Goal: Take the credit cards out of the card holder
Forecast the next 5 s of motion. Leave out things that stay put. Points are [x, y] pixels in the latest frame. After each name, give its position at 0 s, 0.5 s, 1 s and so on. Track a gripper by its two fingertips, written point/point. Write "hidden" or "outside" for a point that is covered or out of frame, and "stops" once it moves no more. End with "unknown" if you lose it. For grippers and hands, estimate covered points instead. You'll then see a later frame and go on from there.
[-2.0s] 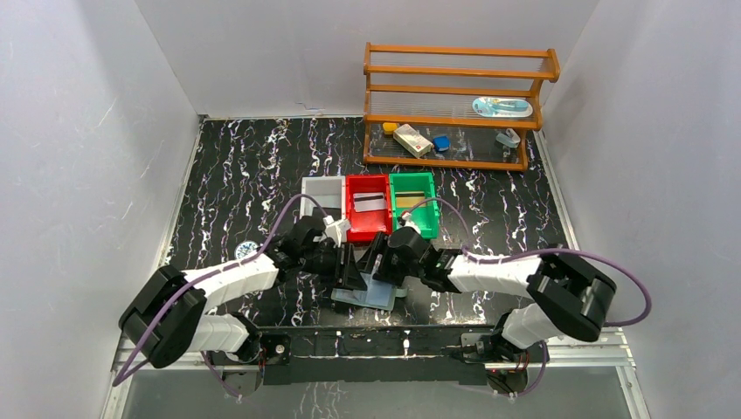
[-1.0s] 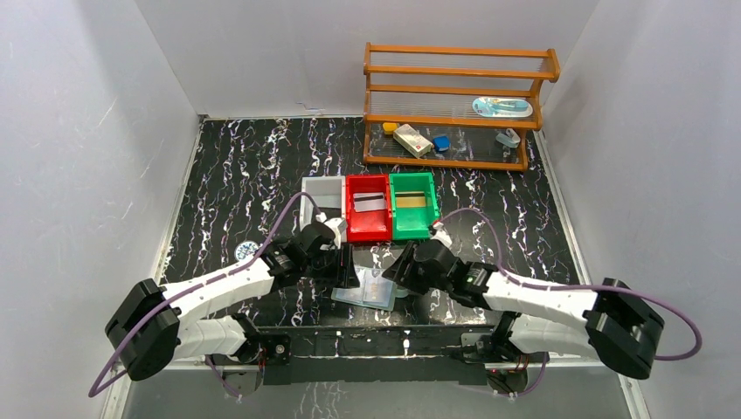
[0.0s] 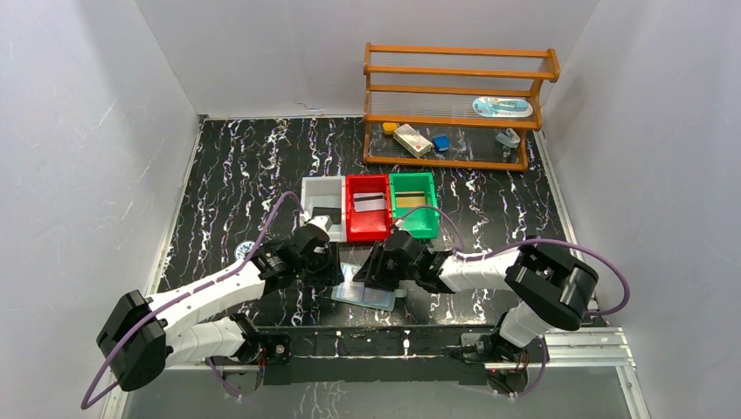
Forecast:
robot's left gripper: [328, 277]/[342, 278] [331, 279]/[344, 280] [338, 279]/[351, 280] [344, 281]/[355, 283] stops
robot's right gripper: [355, 278]/[365, 283] [359, 278]/[368, 283] [361, 278]/[370, 282] [365, 279]/[372, 283] [365, 278]/[372, 281] [365, 281]/[373, 285] [368, 282]/[370, 283] [368, 284]/[370, 285] [369, 285]/[371, 286] [370, 284]/[370, 284] [378, 286]/[378, 286]

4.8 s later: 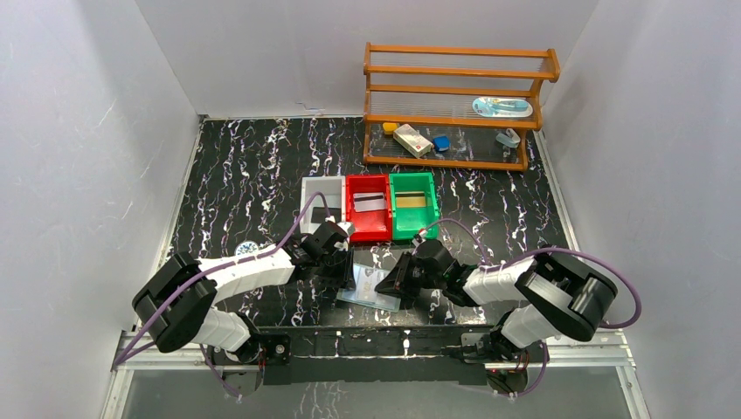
robot's left gripper: [348, 285]/[353, 286] [348, 285]/[353, 286] [348, 285]/[353, 286] [348, 285]/[353, 286] [348, 285]/[353, 286] [337, 280]/[349, 282] [332, 274]/[348, 278] [333, 272]/[352, 278] [337, 272]/[353, 277] stops

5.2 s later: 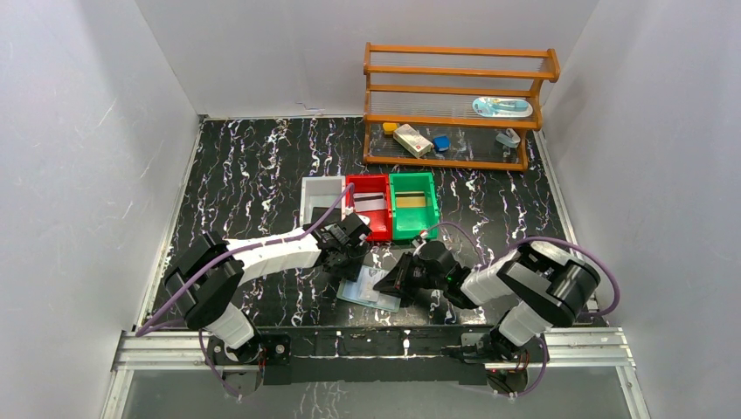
silver credit card: [373, 285] [378, 285] [379, 285] [379, 285] [378, 285] [377, 283] [376, 282] [384, 272] [379, 231] [371, 207] [365, 211]
robot's left gripper: [340, 272]/[352, 277] [333, 272]/[348, 277] [340, 267]/[360, 273] [357, 291]/[368, 294] [359, 291]/[368, 294] [359, 292]/[367, 294] [354, 287]/[364, 290] [324, 261]/[350, 266] [280, 238]/[316, 237] [276, 237]/[312, 237] [271, 235]/[307, 234]
robot's right gripper: [375, 286]/[375, 286] [381, 285]/[381, 285] [380, 286]/[380, 286] [379, 285]/[380, 286] [378, 284]/[378, 284] [376, 283]/[377, 284] [380, 281]/[380, 281] [386, 266]/[386, 266] [380, 224]/[380, 224] [372, 196]/[372, 196] [374, 199]/[374, 199]

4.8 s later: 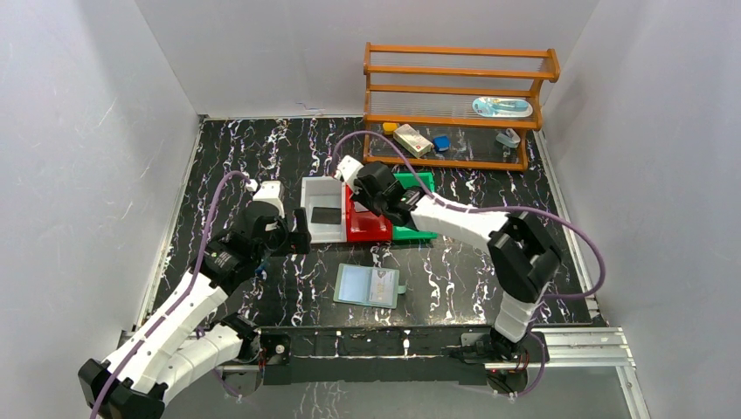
robot's left gripper: [273, 235]/[309, 235] [270, 234]/[307, 233] [269, 234]/[306, 233] [269, 234]/[306, 233] [270, 234]/[306, 233] [268, 235]/[305, 234] [270, 238]/[306, 237] [302, 244]/[333, 243] [334, 257]/[355, 257] [349, 269]/[364, 269] [359, 282]/[370, 281]
robot's right gripper: [372, 197]/[372, 197] [375, 200]/[375, 200] [374, 195]/[374, 195] [377, 206]/[379, 197] [372, 194]/[386, 177] [378, 226]/[401, 226] [369, 249]/[387, 256] [368, 256]/[381, 261] [379, 282]/[392, 286] [382, 287]/[390, 290] [383, 289]/[389, 291]

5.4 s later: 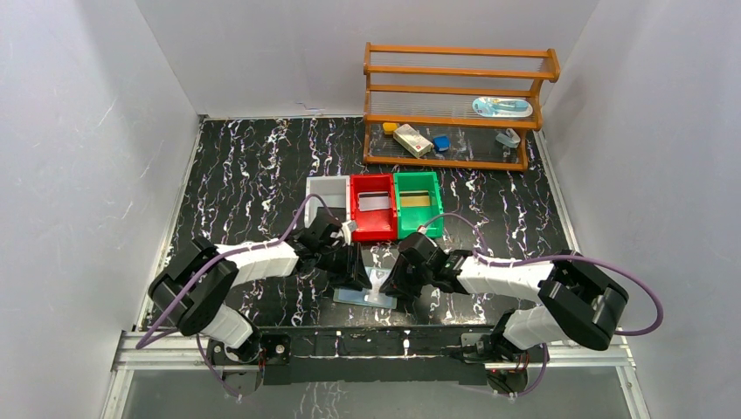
silver credit card: [377, 286] [376, 286] [374, 286] [370, 286] [370, 286] [371, 286] [372, 286] [372, 286] [368, 284] [358, 277] [350, 271]
robot's left gripper: [362, 288]/[371, 286] [368, 287]/[370, 287] [366, 288]/[367, 288] [361, 287]/[362, 287] [360, 288]/[362, 288] [365, 286]/[368, 286] [366, 289]/[368, 288] [366, 289]/[367, 289] [361, 282]/[362, 282] [355, 276]/[356, 276] [344, 265]/[346, 265]
robot's right gripper: [382, 289]/[387, 292] [381, 289]/[386, 293] [381, 288]/[389, 292] [383, 287]/[390, 291] [374, 279]/[383, 283] [378, 285]/[384, 289] [378, 285]/[384, 288] [379, 284]/[384, 288] [381, 281]/[387, 285] [381, 280]/[391, 283] [361, 269]/[369, 273]

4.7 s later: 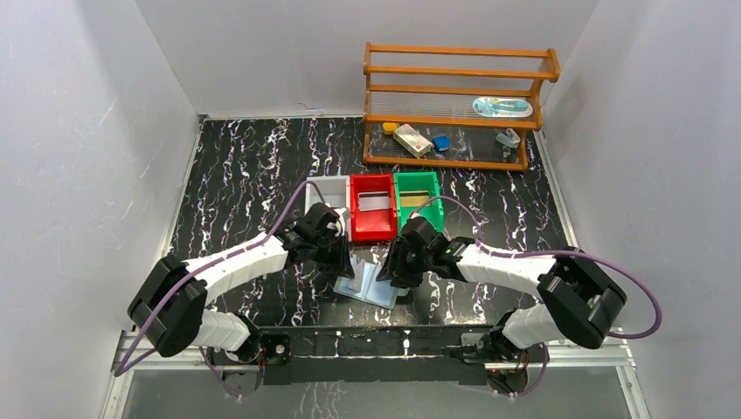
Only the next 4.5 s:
silver credit card: [353, 275] [348, 268] [343, 260] [338, 236] [360, 241] [365, 244] [366, 245] [366, 246] [369, 238] [372, 227]
robot's left gripper: [352, 275]/[354, 275] [342, 264]/[343, 264] [340, 262]/[342, 262] [340, 240]/[341, 240] [356, 247]/[356, 247] [359, 249]/[360, 249] [360, 248]/[360, 248] [359, 252]/[359, 251] [358, 251]/[360, 250] [324, 233]/[347, 231]
robot's right gripper: [377, 278]/[391, 283] [364, 274]/[372, 278] [370, 274]/[387, 281] [374, 255]/[392, 262] [369, 238]/[376, 241] [373, 243]/[374, 244] [371, 245]/[372, 246] [370, 245]/[370, 245] [369, 246]/[369, 246] [377, 223]/[377, 223]

